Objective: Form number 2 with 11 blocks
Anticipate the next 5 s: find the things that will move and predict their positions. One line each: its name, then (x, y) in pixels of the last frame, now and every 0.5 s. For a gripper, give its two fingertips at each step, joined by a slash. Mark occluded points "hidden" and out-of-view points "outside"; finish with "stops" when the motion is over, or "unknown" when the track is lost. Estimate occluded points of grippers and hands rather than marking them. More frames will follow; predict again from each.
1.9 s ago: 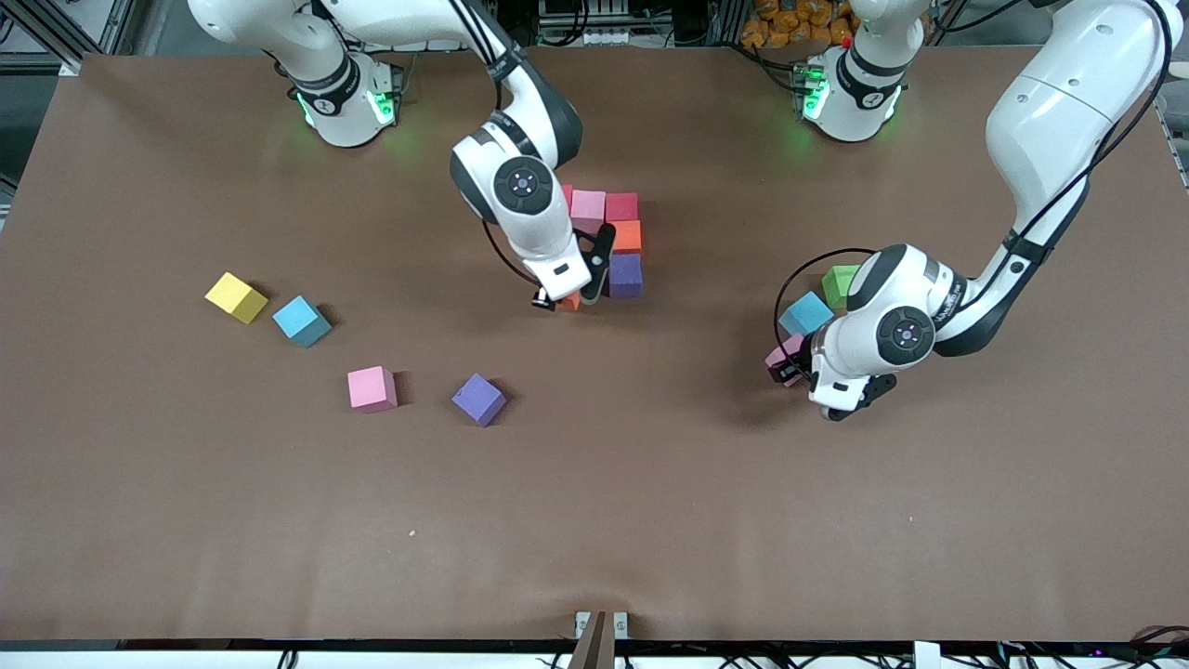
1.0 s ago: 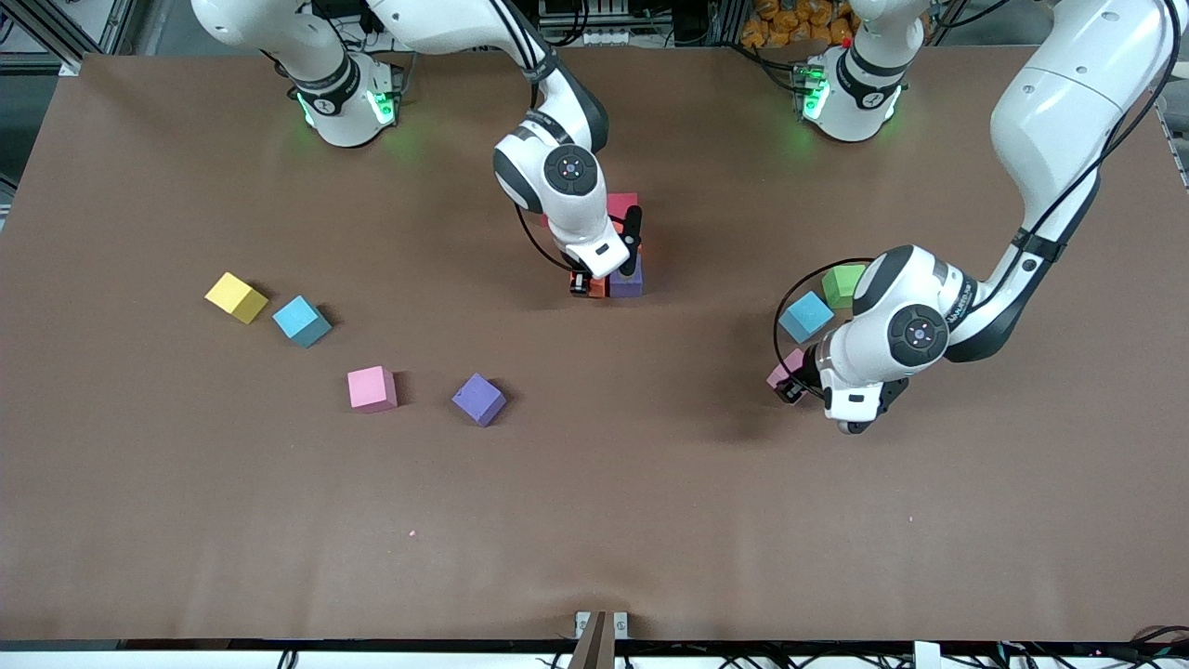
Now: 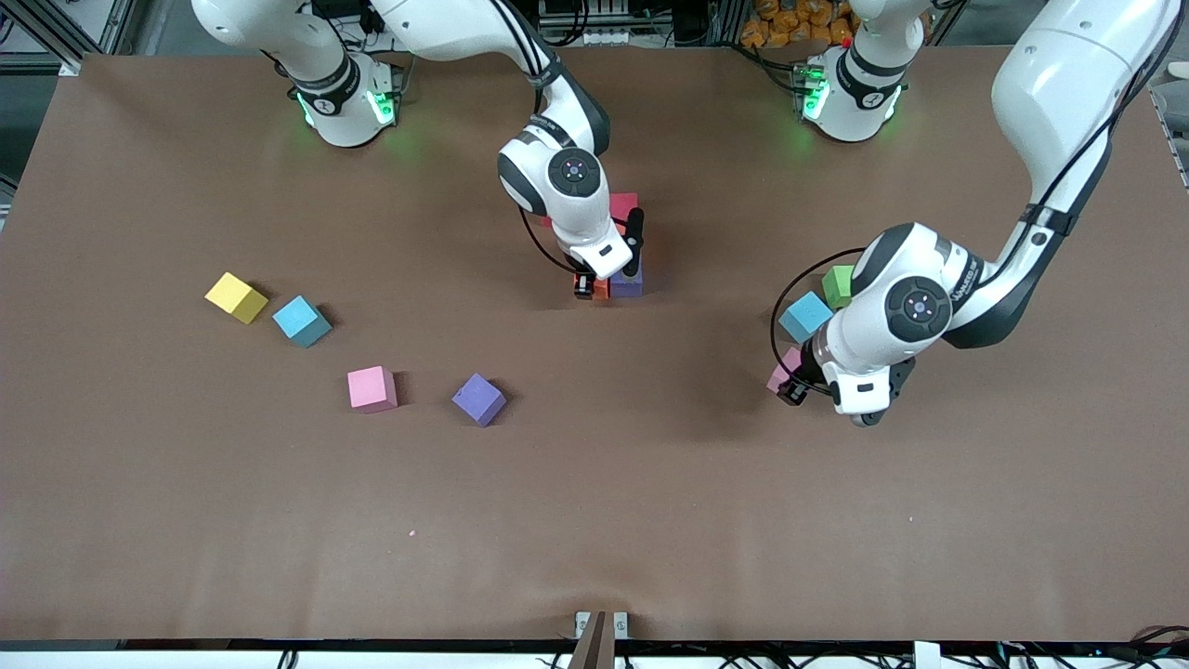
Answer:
pink block: (788, 374) (779, 364) (754, 350) (727, 334) (683, 315) (625, 292) (571, 270) (549, 257) (541, 256) (544, 263) (551, 272)
robot's left gripper: (785, 390)/(802, 366) (777, 380)/(791, 353) (751, 366)/(762, 337) (730, 355)/(740, 325) (686, 330)/(693, 299) (615, 305)/(619, 274) (570, 284)/(571, 255) (549, 273)/(548, 244) (540, 272)/(540, 244) (545, 279)/(545, 252) (551, 285)/(552, 259)
robot's right gripper: (587, 292)/(590, 267) (589, 294)/(592, 259) (587, 298)/(592, 255) (569, 303)/(578, 258) (503, 358)/(525, 313) (472, 395)/(507, 356) (464, 412)/(500, 375) (459, 417)/(495, 382) (448, 423)/(485, 389) stops

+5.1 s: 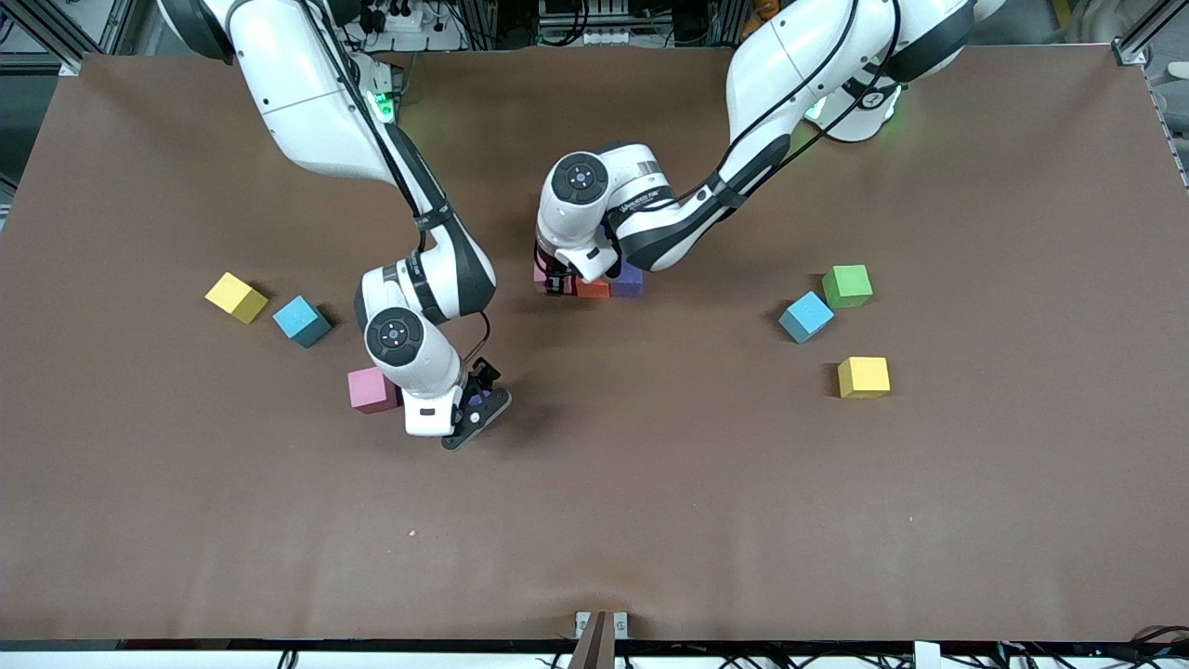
purple block: (479, 400) (479, 400) (479, 400) (479, 400) (479, 400) (479, 400) (479, 395) (497, 361) (530, 333) (551, 316) (553, 315)
robot's left gripper: (551, 286)/(552, 260) (553, 290)/(554, 264) (558, 294)/(559, 269) (555, 296)/(556, 263) (554, 297)/(557, 254) (576, 308)/(582, 261) (664, 351)/(681, 302) (758, 348)/(785, 304) (794, 338)/(826, 301) stops
robot's right gripper: (449, 425)/(487, 391) (450, 425)/(487, 391) (450, 424)/(487, 391) (450, 424)/(488, 391) (451, 424)/(488, 390) (460, 419)/(484, 398) (464, 412)/(491, 393) (486, 370)/(518, 358) (514, 336)/(546, 331) (541, 316)/(571, 315) (540, 319)/(571, 319)

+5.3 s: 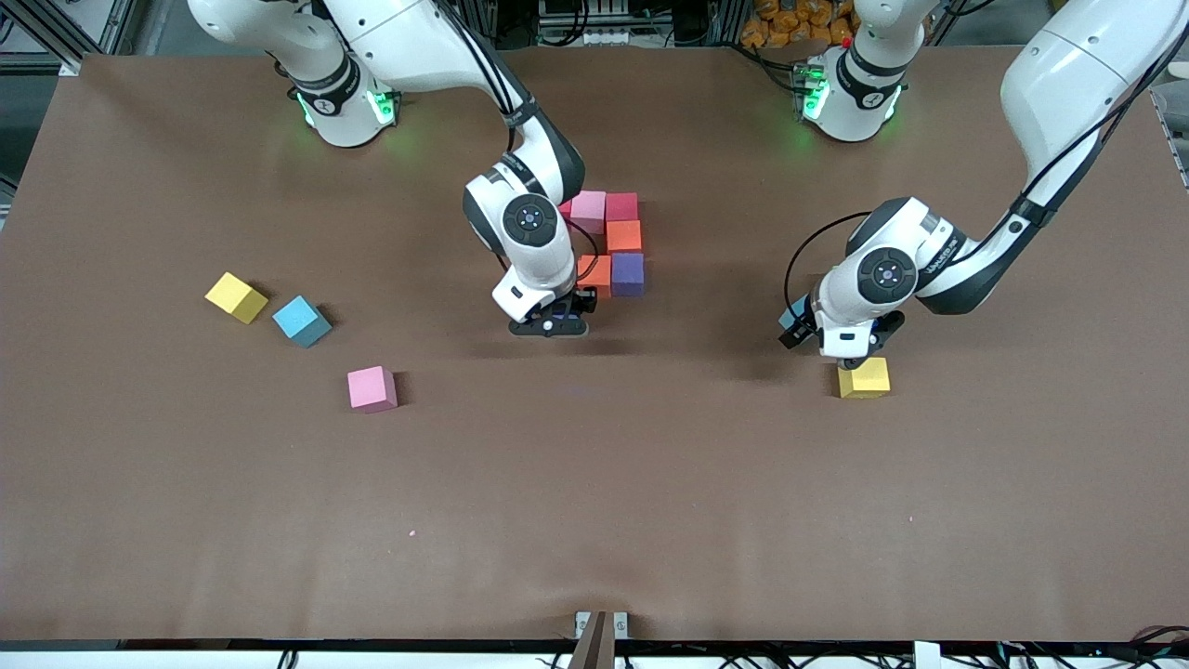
light blue block: (806, 316) (801, 322) (765, 338) (728, 355) (698, 368) (696, 369) (693, 370) (691, 370) (675, 372) hidden hidden
robot's left gripper: (791, 335)/(823, 303) (795, 336)/(815, 315) (752, 359)/(775, 340) (696, 369)/(722, 354) (685, 369)/(714, 358) (682, 372)/(712, 364) (679, 372)/(710, 364) (677, 372)/(707, 364) (661, 371)/(692, 365) (648, 374)/(679, 368) (619, 373)/(651, 368)
robot's right gripper: (546, 315)/(576, 315) (546, 315)/(575, 315) (545, 315)/(574, 314) (544, 315)/(572, 314) (543, 315)/(572, 314) (542, 315)/(571, 314) (531, 312)/(571, 311) (522, 313)/(570, 312) (522, 313)/(571, 316) (463, 350)/(514, 353) (409, 373)/(460, 369)

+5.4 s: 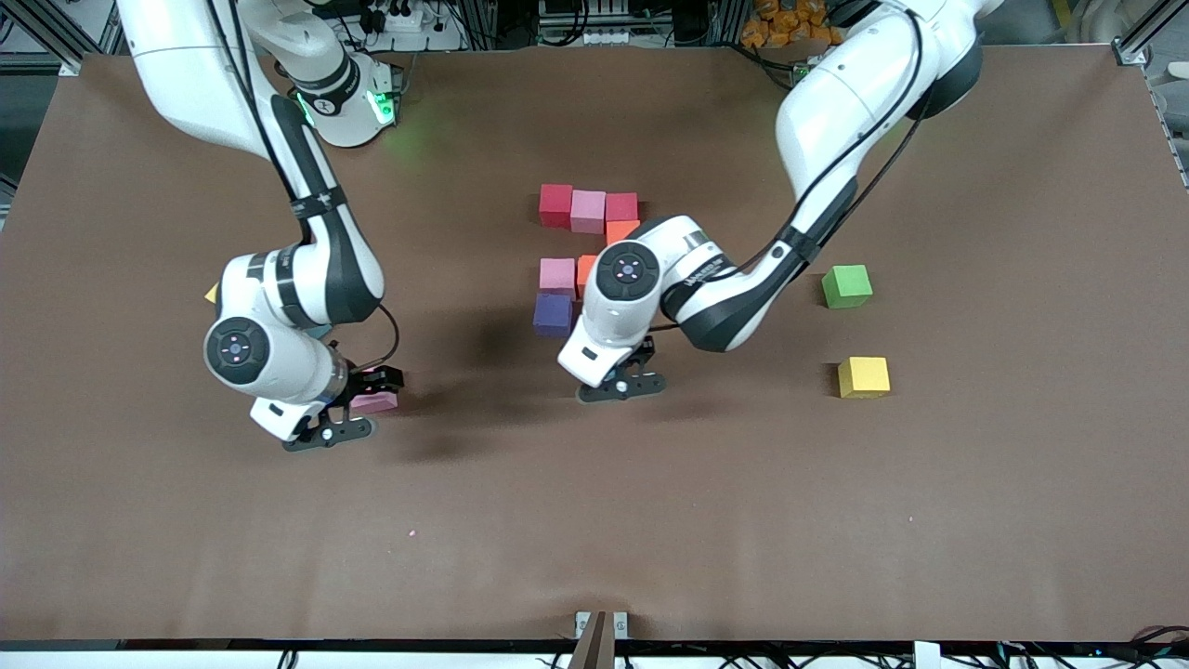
robot's left gripper: (586, 372)/(618, 367) (564, 366)/(595, 364) (550, 362)/(581, 361) (543, 355)/(573, 354) (540, 355)/(571, 355) (542, 355)/(572, 355) (542, 355)/(572, 355) (545, 357)/(575, 357) (544, 356)/(574, 356) (537, 355)/(582, 354) (530, 351)/(579, 351)
robot's right gripper: (341, 398)/(393, 387) (342, 397)/(392, 381) (329, 400)/(379, 384) (327, 403)/(377, 388) (320, 414)/(370, 399) (323, 412)/(374, 398) (322, 411)/(373, 397) (328, 413)/(379, 399) (336, 412)/(386, 399) (338, 402)/(388, 387) (309, 390)/(360, 378)

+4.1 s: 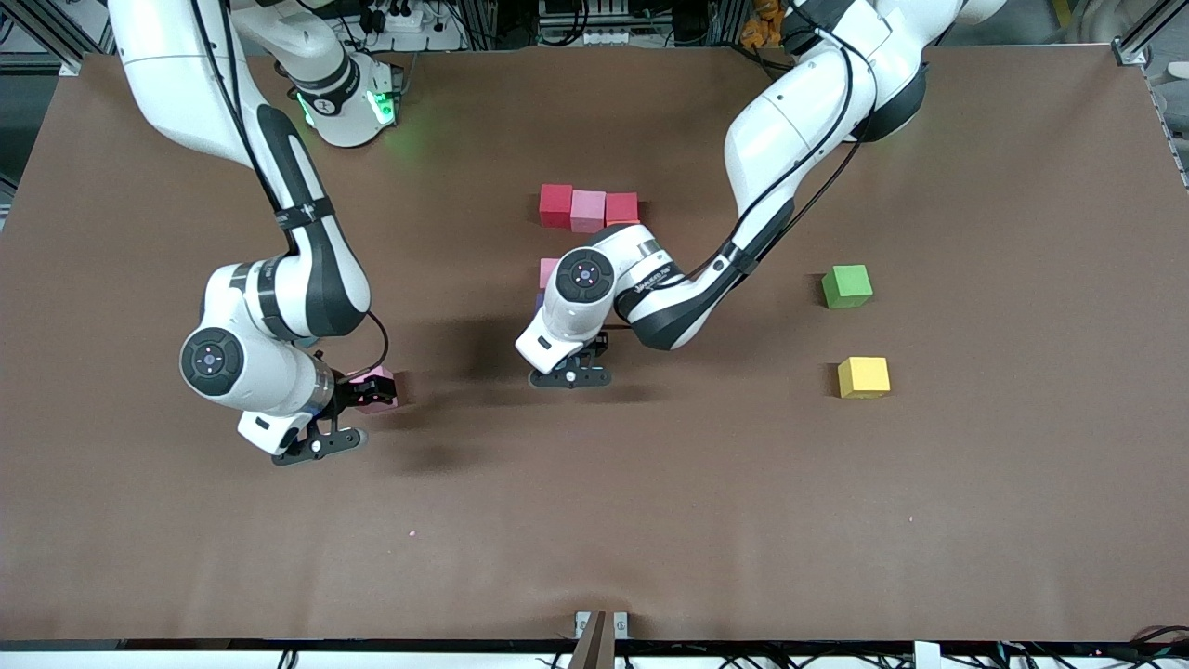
pink block: (372, 388) (372, 388) (372, 388) (372, 388) (372, 388) (372, 388) (371, 390) (369, 393) (380, 398) (464, 370) (546, 340)
robot's left gripper: (544, 356)/(574, 356) (534, 353)/(583, 353) (534, 353)/(585, 351) (611, 364)/(666, 353) (710, 381)/(768, 365) (810, 389)/(869, 375) (846, 385)/(902, 373) (863, 383)/(916, 372) (860, 384)/(911, 373) (846, 384)/(896, 374) (842, 383)/(890, 374)
robot's right gripper: (336, 412)/(387, 398) (337, 395)/(387, 381) (309, 391)/(359, 378) (335, 402)/(384, 387) (351, 416)/(399, 398) (343, 417)/(390, 398) (345, 406)/(390, 385) (342, 401)/(385, 381) (350, 401)/(378, 388) (439, 397)/(466, 374) (551, 349)/(568, 319)

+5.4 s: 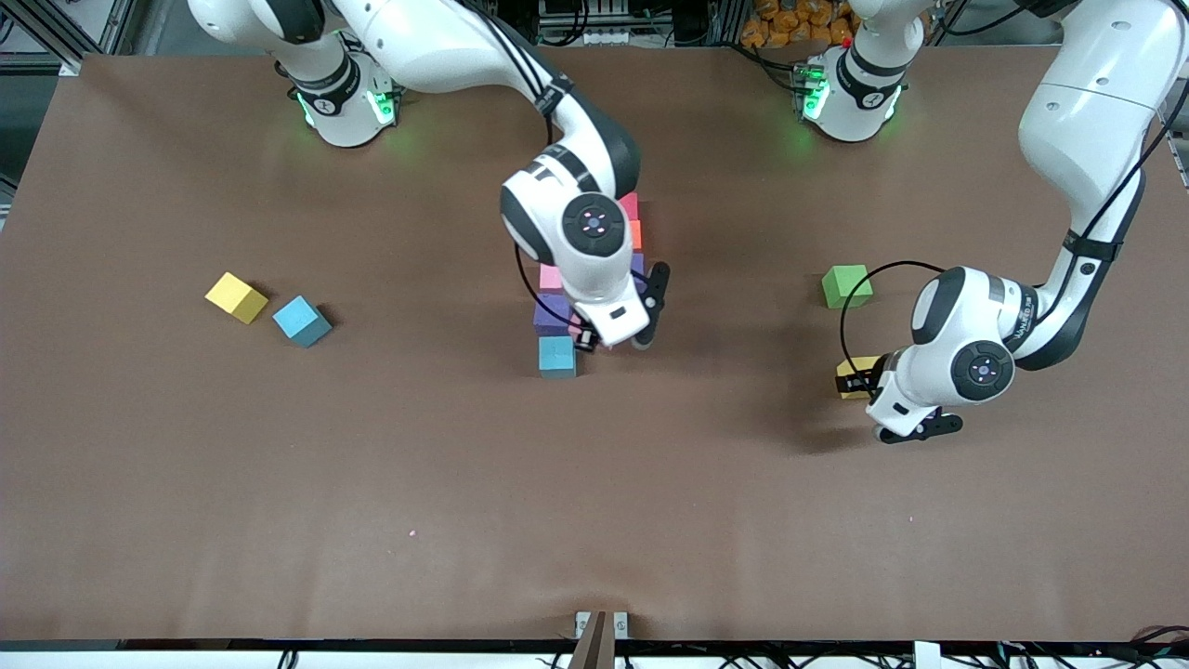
pink block: (585, 327) (600, 344) (596, 352) (592, 355) (588, 355) stops
yellow block: (862, 377) (862, 378) (851, 383) (828, 387) (809, 387) (796, 387) (781, 387) (764, 384) (746, 381) (728, 378) (688, 371)
robot's left gripper: (847, 383)/(886, 375) (853, 384)/(884, 377) (843, 394)/(869, 379) (824, 402)/(845, 379) (806, 402)/(825, 377) (798, 404)/(812, 376) (780, 406)/(789, 375) (766, 400)/(768, 367) (757, 395)/(756, 363) (732, 394)/(732, 361) (689, 385)/(689, 354)
robot's right gripper: (591, 341)/(599, 310) (604, 356)/(608, 326) (602, 365)/(603, 336) (598, 370)/(596, 341) (592, 369)/(590, 340) (588, 370)/(587, 341) (585, 370)/(583, 341) (583, 370)/(581, 341) (584, 377)/(581, 332) (588, 370)/(585, 322) (540, 404)/(547, 354)

